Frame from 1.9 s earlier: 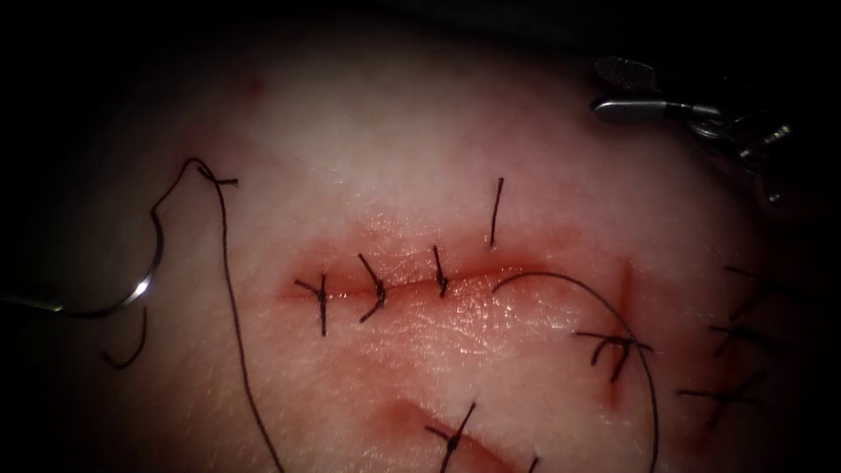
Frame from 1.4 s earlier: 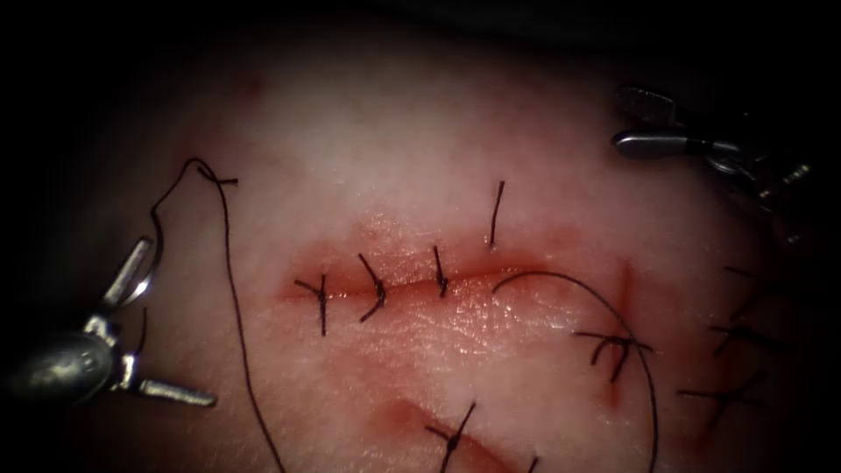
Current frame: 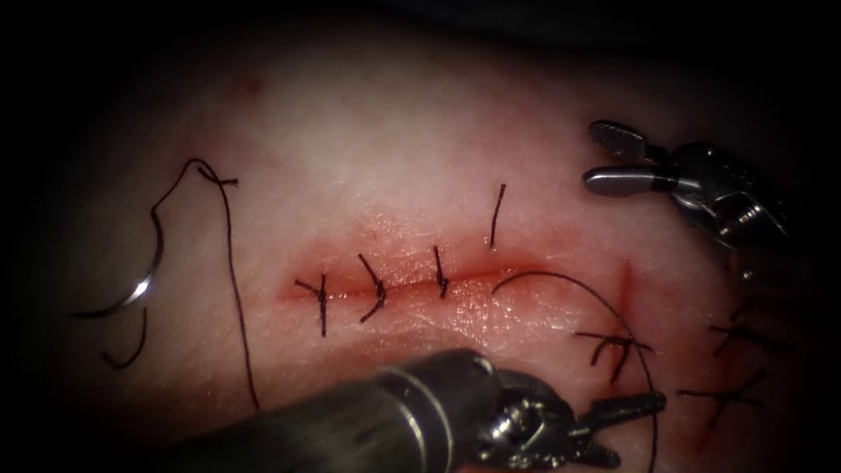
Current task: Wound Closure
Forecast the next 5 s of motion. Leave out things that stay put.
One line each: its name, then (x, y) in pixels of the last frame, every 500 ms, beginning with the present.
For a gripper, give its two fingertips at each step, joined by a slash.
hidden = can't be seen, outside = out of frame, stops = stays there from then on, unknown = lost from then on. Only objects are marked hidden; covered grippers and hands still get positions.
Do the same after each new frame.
long black suture thread: (394, 318) (394, 318) (392, 315) (373, 305) (371, 305) (368, 304) (366, 301) (363, 298) (363, 297) (356, 300) (310, 300)
left gripper: (664, 399)/(619, 461) (692, 441)/(685, 455) (635, 413)/(629, 424) (566, 344)/(562, 359) (560, 342)/(556, 357) (555, 347)/(545, 370) (554, 364)/(528, 403) (552, 382)/(511, 437) (543, 409)/(507, 471) (461, 382)/(459, 395) (290, 329)/(292, 344)
right gripper: (589, 127)/(583, 179) (597, 126)/(590, 175) (593, 160)/(593, 215) (569, 219)/(566, 310) (517, 233)/(515, 311) (486, 236)/(484, 297) (485, 223)/(483, 262) (484, 209)/(481, 226) (486, 200)/(484, 214) (495, 226)/(493, 239) (544, 216)/(533, 302)

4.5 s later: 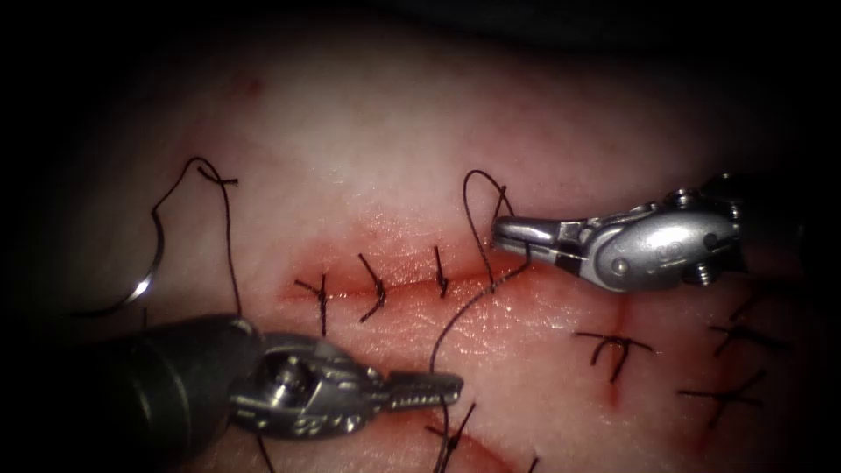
long black suture thread: (356, 300) (310, 300) (304, 296) (317, 284) (334, 277) (353, 282) (364, 299) (358, 297) (350, 279) (352, 282) (359, 299)
left gripper: (461, 382)/(459, 395) (290, 329)/(292, 344) (278, 297)/(280, 314) (316, 227)/(318, 244) (364, 225)/(364, 239) (429, 267)/(428, 279) (481, 308)/(479, 320) (459, 263)/(456, 276) (434, 193)/(430, 207) (445, 210)/(441, 224) (466, 263)/(461, 275)
right gripper: (495, 226)/(493, 239) (544, 216)/(533, 302) (475, 171)/(474, 202) (403, 222)/(407, 235) (376, 192)/(377, 207) (371, 146)/(366, 181) (395, 168)/(386, 229) (419, 238)/(422, 302) (417, 282)/(444, 353) (427, 263)/(462, 333) (443, 204)/(459, 268)

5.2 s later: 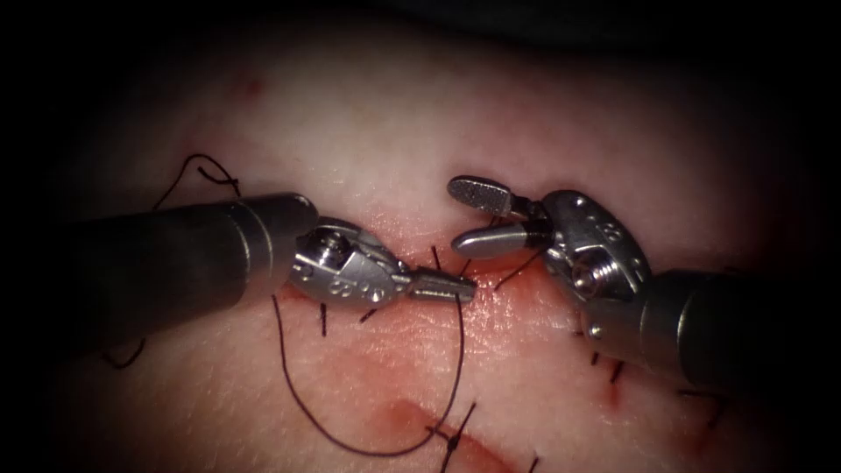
long black suture thread: (361, 305) (376, 319) (374, 309) (369, 309) (377, 243) (385, 188) (389, 160) (389, 155) (382, 158) (368, 209) (364, 246)
left gripper: (476, 285)/(472, 297) (527, 331)/(523, 344) (530, 305)/(526, 317) (511, 300)/(507, 311) (473, 122)/(470, 134) (457, 28)/(455, 39) outside outside outside (443, 87)/(438, 99) (442, 225)/(434, 239)
right gripper: (448, 187)/(452, 244) (532, 215)/(516, 254) (507, 197)/(480, 247) (491, 217)/(488, 226) (528, 290)/(523, 300) (526, 330)/(518, 338) (523, 357)/(513, 367) (524, 368)/(514, 376) (518, 381)/(507, 392) (535, 389)/(493, 459) (544, 323)/(539, 336)

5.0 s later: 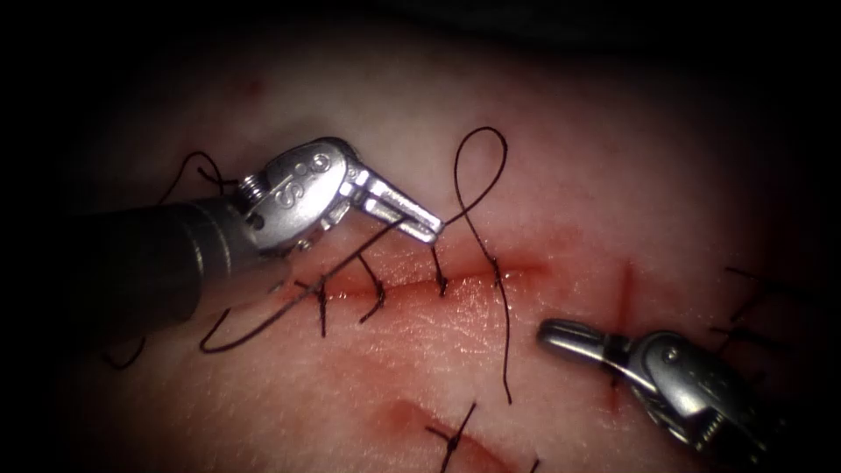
long black suture thread: (364, 246) (361, 277) (358, 281) (355, 286) (356, 289) (357, 291) (357, 298) (355, 323) (352, 330) (352, 346) (357, 349)
left gripper: (442, 225)/(434, 239) (459, 304)/(451, 321) (456, 282)/(449, 297) (453, 260)/(447, 274) (455, 250)/(451, 263) (452, 260)/(447, 273) (449, 282)/(442, 295) (445, 349)/(437, 363) (464, 471)/(455, 471) outside outside
right gripper: (544, 323)/(539, 336) (461, 246)/(459, 260) (459, 272)/(461, 286) (456, 299)/(463, 312) (469, 345)/(481, 355) (475, 368)/(485, 377) (481, 379)/(490, 387) (489, 341)/(498, 350) (480, 279)/(489, 286) (490, 254)/(498, 264) (489, 223)/(498, 234)

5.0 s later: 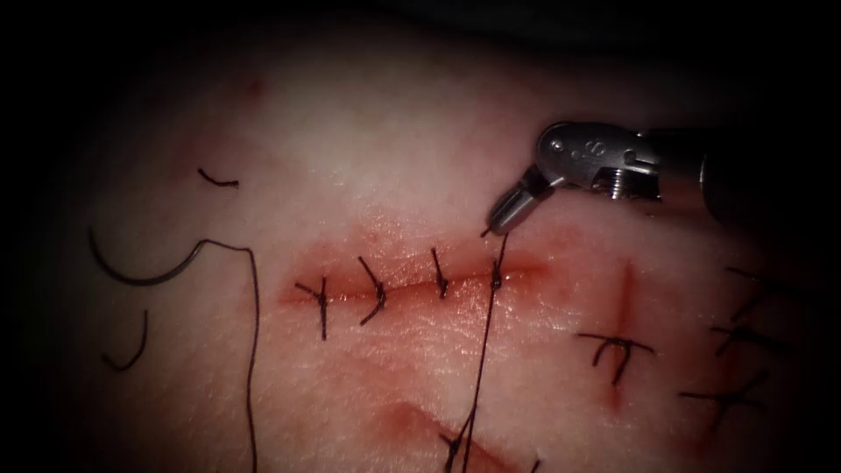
long black suture thread: (357, 349) (364, 346) (371, 342) (377, 338) (381, 324) (386, 295) (377, 279) (376, 312) (383, 325) (391, 330) (397, 331)
left gripper: outside outside outside (501, 335)/(490, 358) (508, 212)/(502, 233) (504, 147)/(499, 168) (453, 127)/(449, 145) (445, 208)/(438, 222) (467, 244)/(462, 258) (493, 264)/(490, 278) (503, 266)/(501, 280)
right gripper: (489, 223)/(498, 234) (500, 183)/(511, 215) (511, 143)/(524, 195) (516, 135)/(528, 191) (471, 221)/(474, 234) (392, 247)/(394, 263) (380, 258)/(384, 276) (404, 203)/(405, 219) (445, 182)/(428, 209) (489, 174)/(450, 214) (496, 172)/(459, 203)

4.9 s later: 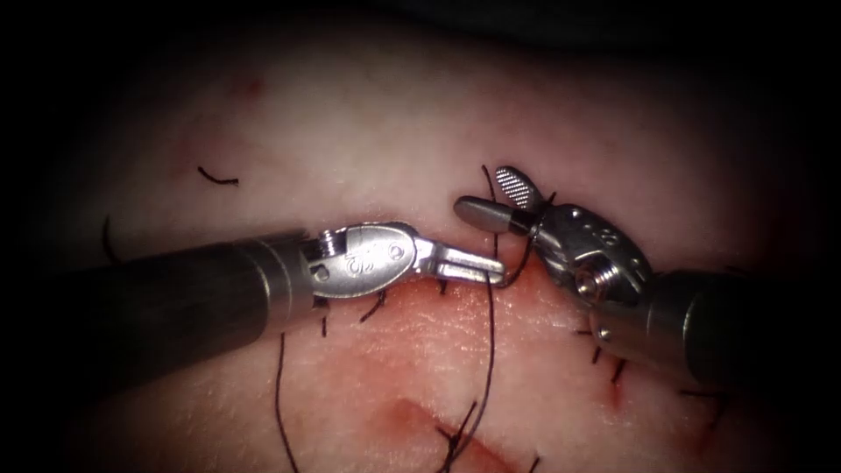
long black suture thread: (397, 331) (397, 331) (392, 323) (394, 276) (415, 214) (413, 194) (410, 174) (393, 185) (372, 204) (353, 222) (331, 239)
left gripper: (503, 267)/(502, 281) (500, 262)/(498, 276) (477, 218)/(475, 232) (447, 125)/(443, 138) (442, 47)/(440, 59) outside outside outside outside (388, 57)/(382, 76) (383, 83)/(374, 106)
right gripper: (499, 169)/(456, 205) (484, 181)/(469, 197) (483, 193)/(478, 202) (489, 223)/(482, 233) (494, 278)/(488, 287) (496, 294)/(489, 304) (498, 310)/(490, 320) (516, 293)/(499, 320) (540, 268)/(509, 316) (534, 247)/(497, 306) (497, 230)/(461, 290)

